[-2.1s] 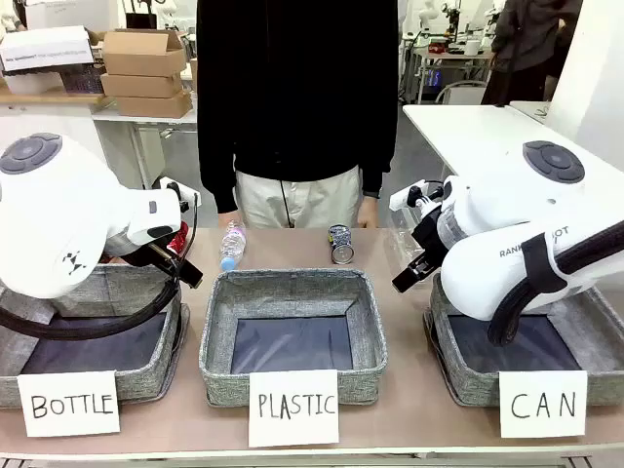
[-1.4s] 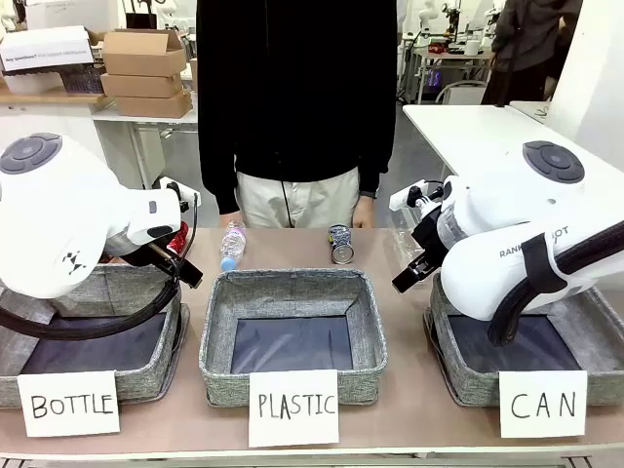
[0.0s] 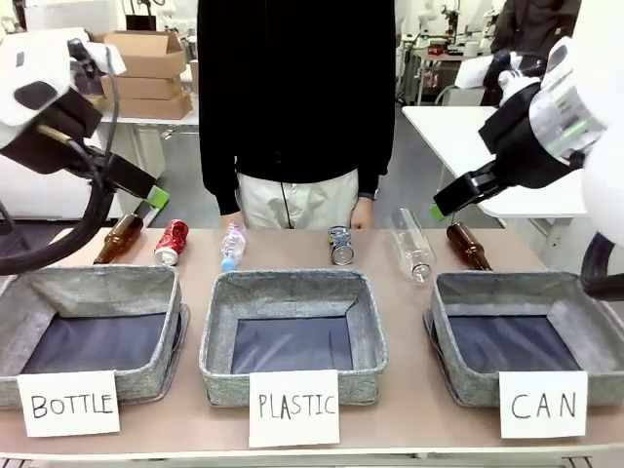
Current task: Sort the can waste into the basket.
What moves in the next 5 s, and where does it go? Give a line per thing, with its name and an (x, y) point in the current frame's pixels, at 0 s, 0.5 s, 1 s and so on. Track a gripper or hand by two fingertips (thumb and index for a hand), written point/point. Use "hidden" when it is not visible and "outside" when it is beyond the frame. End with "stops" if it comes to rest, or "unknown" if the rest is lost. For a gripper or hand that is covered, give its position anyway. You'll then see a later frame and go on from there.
small plastic water bottle with blue cap: (232, 246) (232, 246) (232, 246) (232, 246) (266, 123) (270, 28) (257, 158) (257, 330) (263, 340) stops
hand on the left: (243, 232)/(232, 240) (249, 214)/(239, 221) (254, 197)/(246, 202) (248, 231)/(227, 235) (276, 123)/(261, 128) (282, 28)/(263, 21) (277, 158)/(245, 166) (272, 301)/(234, 329) (266, 264)/(239, 283) (257, 199)/(251, 208) (245, 214)/(237, 224)
robot's left gripper: (162, 201)/(122, 184) (118, 179)/(109, 194) (3, 118)/(45, 172) (6, 135)/(43, 184) stops
robot's right gripper: (484, 193)/(437, 211) (505, 197)/(471, 171) (592, 166)/(598, 101) (587, 171)/(590, 106) (575, 186)/(562, 129) (459, 231)/(414, 213) (459, 225)/(414, 206) (458, 227)/(413, 208) (457, 225)/(412, 206) (395, 231)/(354, 223) (365, 246)/(330, 244)

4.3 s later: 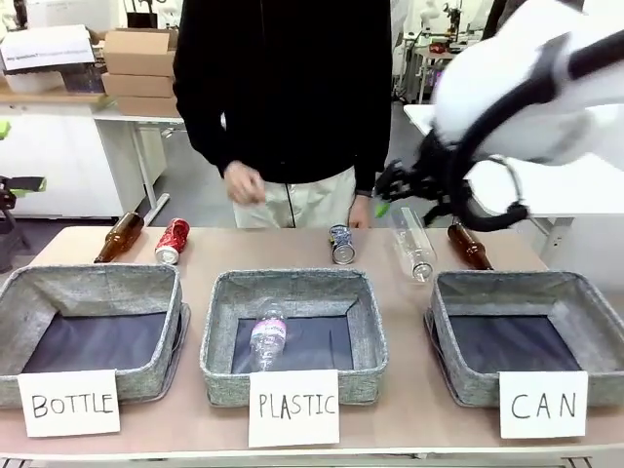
crushed dark blue and silver can: (340, 245) (340, 245) (340, 245) (342, 245) (344, 246) (345, 246) (383, 215) (490, 250) (546, 280) (516, 306) (478, 348)
brown glass bottle: (118, 239) (118, 239) (118, 239) (118, 239) (118, 239) (118, 239) (211, 104) (256, 32) (187, 134) (111, 284) (108, 338)
hand on the left: (262, 193)/(256, 202) (250, 208)/(243, 218) (237, 223)/(229, 234) (234, 229)/(226, 239) (196, 227)/(179, 233) (135, 243)/(100, 241) (227, 117)/(200, 104) (271, 36)/(247, 20) (202, 129)/(169, 125) (126, 283)/(80, 291) (142, 323)/(97, 333)
robot's right gripper: (426, 225)/(382, 212) (371, 241)/(334, 238) (364, 249)/(329, 249) (356, 257)/(334, 257) (349, 258)/(335, 258) (351, 257)/(333, 257) (359, 222)/(339, 223) (513, 265)/(490, 266) (544, 302)/(521, 300) (540, 291)/(510, 290) (548, 285)/(503, 283)

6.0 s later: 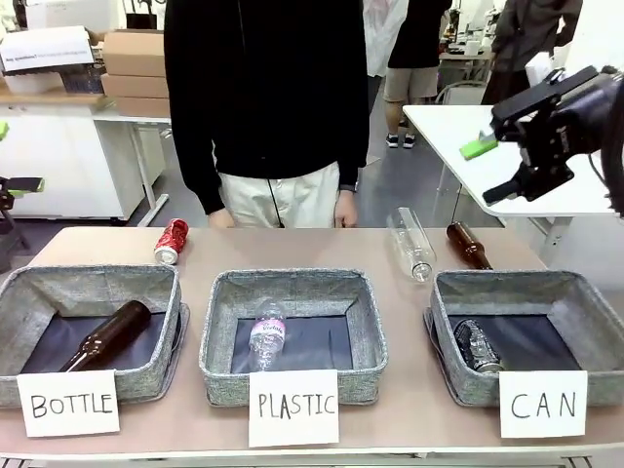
small plastic water bottle with blue cap: (267, 338) (267, 338) (267, 338) (267, 338) (267, 338) (267, 338) (267, 338) (263, 338) (247, 337) stops
large clear plastic bottle: (411, 245) (411, 245) (411, 245) (403, 226) (359, 133) (315, 40) (305, 163) (303, 310) (299, 333) stops
crushed red can: (171, 242) (171, 242) (171, 242) (171, 242) (171, 242) (171, 242) (171, 242) (171, 242) (170, 241) (170, 236) (143, 197)
hand on the left: (234, 229)/(224, 240) (229, 231)/(220, 241) (234, 231)/(224, 241) (245, 231)/(236, 241) (247, 230)/(237, 240) (248, 229)/(239, 240) (245, 228)/(235, 238) (240, 226)/(232, 237) (239, 226)/(230, 236) (237, 228)/(228, 238) (233, 229)/(223, 240)
hand on the right: (336, 223)/(344, 230) (337, 223)/(344, 230) (341, 216)/(347, 223) (350, 170)/(351, 183) (342, 94)/(333, 111) (333, 17)/(315, 39) (315, 140)/(317, 161) (303, 276)/(327, 293) (319, 258)/(343, 271) (336, 233)/(349, 241) (332, 223)/(340, 230)
robot's left gripper: (6, 133)/(42, 182) (6, 133)/(42, 182) (6, 133)/(42, 182) (116, 161)/(107, 190) (169, 198)/(135, 203) (170, 214)/(136, 219) (194, 225)/(161, 230) (195, 241)/(169, 245) (185, 243)/(178, 244) (188, 243)/(176, 245) (171, 198)/(153, 202)
robot's right gripper: (483, 200)/(463, 156) (482, 212)/(456, 174) stops

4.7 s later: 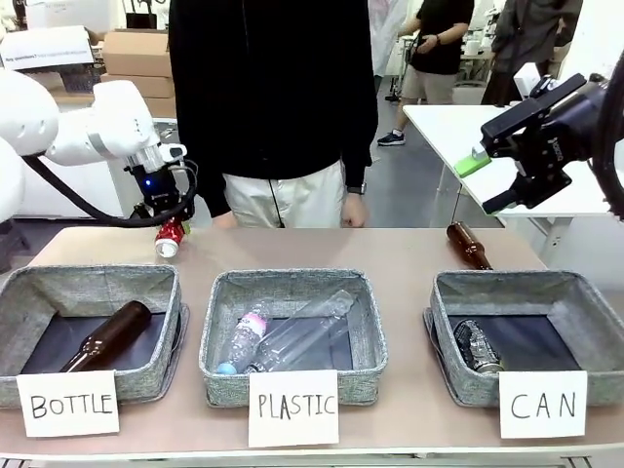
crushed red can: (170, 234) (118, 215) (102, 233) (191, 213) (391, 224) (481, 296) (509, 315) (531, 327) (554, 337) (560, 339) (560, 339)
brown glass bottle: (470, 249) (470, 249) (470, 249) (470, 249) (470, 249) hidden (295, 76) (301, 53) (304, 56) hidden (304, 51)
hand on the left: (237, 229)/(227, 239) (233, 229)/(224, 240) (237, 229)/(228, 240) (245, 230)/(235, 240) (250, 229)/(240, 240) outside outside outside outside (251, 225)/(241, 236) (256, 200)/(252, 213)
hand on the right: (343, 223)/(351, 229) (336, 223)/(343, 230) (345, 221)/(352, 228) (375, 224)/(386, 230) (451, 254)/(477, 248) outside (309, 69)/(296, 86) (311, 43)/(295, 72) (314, 46)/(298, 75) outside (313, 42)/(298, 71)
robot's left gripper: (188, 234)/(171, 237) (149, 198)/(131, 203) (123, 227)/(105, 233) (217, 199)/(203, 197) (429, 227)/(418, 212) (518, 310)/(508, 286) (534, 335)/(519, 296) (535, 338)/(518, 294) (523, 330)/(503, 287) (395, 216)/(368, 192) (179, 141)/(147, 153)
robot's right gripper: (484, 211)/(458, 173) (484, 211)/(458, 173) (484, 211)/(458, 173) (551, 193)/(522, 155) outside outside outside outside outside outside outside

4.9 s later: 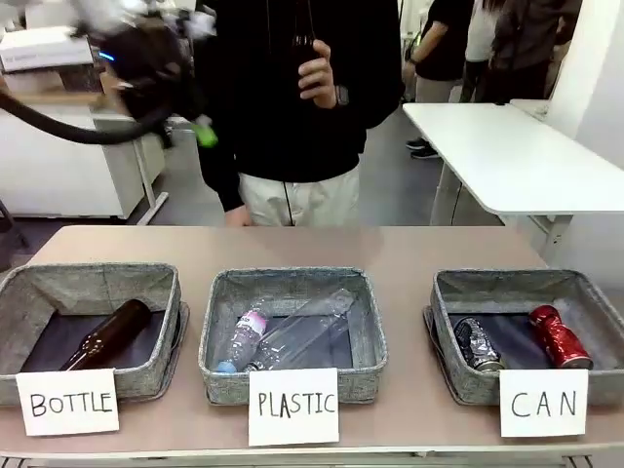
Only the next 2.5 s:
brown glass bottle: (304, 51) (301, 51) (282, 49) (193, 130) (60, 319) (59, 340)
hand on the left: (250, 223)/(241, 235) (280, 113)/(287, 127) (285, 48)/(286, 52) (211, 137)/(185, 140) (70, 323)/(35, 315) (69, 340)/(37, 336)
hand on the right: (314, 41)/(298, 70) (311, 45)/(298, 74) (315, 77)/(315, 99) (347, 217)/(353, 227) stops
robot's left gripper: (212, 147)/(179, 150) (91, 115)/(79, 162) (64, 103)/(75, 163) (74, 102)/(80, 161) stops
robot's right gripper: outside (557, 222)/(535, 162) (491, 196)/(474, 129) (496, 206)/(476, 141) stops

